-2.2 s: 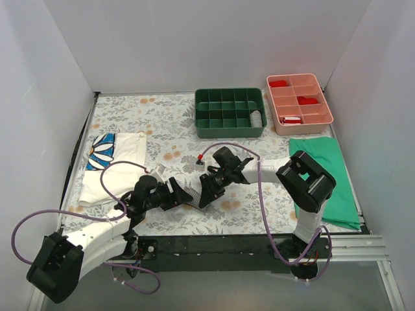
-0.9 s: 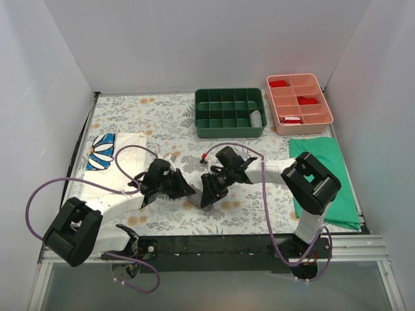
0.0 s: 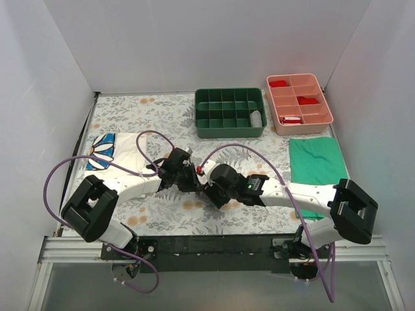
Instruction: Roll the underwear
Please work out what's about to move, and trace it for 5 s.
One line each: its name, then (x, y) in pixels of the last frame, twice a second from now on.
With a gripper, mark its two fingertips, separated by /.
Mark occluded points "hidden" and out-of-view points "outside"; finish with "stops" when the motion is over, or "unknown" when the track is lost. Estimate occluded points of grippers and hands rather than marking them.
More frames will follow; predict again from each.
grey striped underwear: (207, 196) (206, 195) (206, 195) (206, 195) (207, 195) (205, 193) hidden (226, 175) (235, 153) (242, 122) (238, 111)
robot's left gripper: (200, 190)/(202, 189) (201, 190)/(203, 189) (201, 190)/(203, 189) (201, 190)/(203, 189) (193, 189)/(202, 186) (176, 180)/(190, 175) (177, 181)/(189, 176) (178, 183)/(190, 179) (181, 185)/(192, 181) (181, 187)/(197, 182) (181, 187)/(201, 182)
robot's right gripper: (211, 199)/(219, 190) (208, 202)/(215, 191) (209, 205)/(216, 194) (211, 200)/(214, 197) (209, 201)/(212, 197) (211, 199)/(215, 196) (227, 195)/(231, 193) (234, 179)/(239, 177) (245, 158)/(250, 157) (253, 127)/(258, 126) (247, 117)/(252, 116)

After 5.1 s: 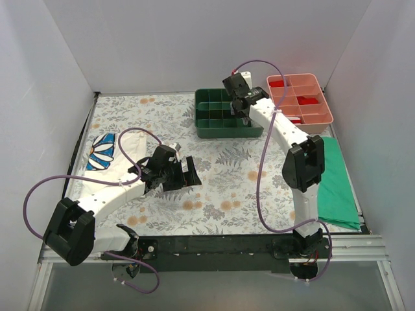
grey striped underwear: (237, 110) (239, 111) hidden hidden hidden hidden (244, 122) stops
robot's right gripper: (245, 114)/(250, 113) (252, 115)/(257, 115) (250, 116)/(254, 116) (246, 122)/(250, 121) (242, 127)/(247, 127) (241, 121)/(252, 120) (246, 114)/(246, 114) (245, 113)/(245, 113) (243, 116)/(243, 116) (246, 115)/(246, 115) (243, 124)/(243, 124)

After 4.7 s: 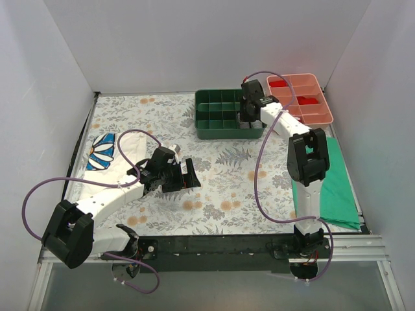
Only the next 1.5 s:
robot's left gripper: (180, 189)/(200, 185) (180, 189)/(200, 185) (181, 181)/(201, 178) (178, 156)/(199, 154)
robot's right gripper: (244, 120)/(244, 120) (243, 123)/(243, 123) (239, 110)/(252, 107) (267, 152)/(282, 150)

